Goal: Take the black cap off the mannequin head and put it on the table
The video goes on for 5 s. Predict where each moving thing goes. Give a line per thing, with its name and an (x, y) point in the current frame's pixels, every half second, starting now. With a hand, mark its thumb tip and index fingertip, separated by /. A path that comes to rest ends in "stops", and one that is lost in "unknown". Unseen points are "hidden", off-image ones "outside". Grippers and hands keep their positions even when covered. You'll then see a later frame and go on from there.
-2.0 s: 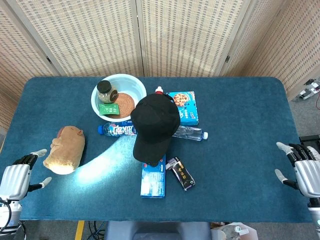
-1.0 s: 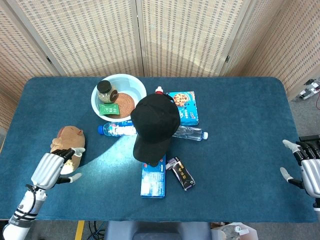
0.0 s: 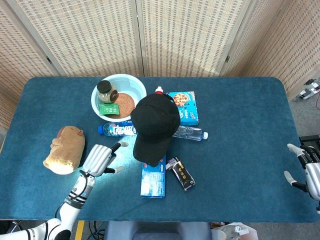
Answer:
black baseball cap: (154, 127) (154, 127) (154, 127) (154, 127) (154, 127) (154, 127) (154, 127) (154, 126) (154, 124) (154, 119) (155, 112)
left robot hand: (123, 167)/(128, 145) (130, 165)/(134, 144) (134, 163)/(135, 143) (137, 161)/(136, 142) (138, 160)/(136, 140) (140, 160)/(137, 139) (141, 160)/(139, 138) (139, 158)/(139, 136) (134, 155)/(136, 136) (131, 147)/(134, 132) (131, 135)/(134, 125)

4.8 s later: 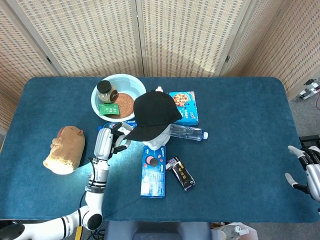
black baseball cap: (154, 116) (155, 106) (145, 88) (130, 70) (107, 82) (101, 103) (105, 123) (109, 140) (112, 144) (115, 148) (114, 150)
left robot hand: (130, 140)/(133, 129) (132, 127)/(134, 119) (121, 110)/(123, 102) (105, 94)/(106, 86) (81, 104)/(82, 96) (74, 126)/(77, 118) (79, 142)/(82, 134) (84, 156)/(87, 148) (92, 162)/(96, 153) (95, 169)/(102, 155) (88, 174)/(97, 150)
right robot hand: (286, 173)/(289, 146) (285, 173)/(287, 146) (286, 173)/(289, 146) (286, 173)/(289, 146) (283, 173)/(286, 145) (282, 173)/(283, 145) (280, 172)/(282, 145) (279, 172)/(281, 145) (281, 173)/(283, 146) stops

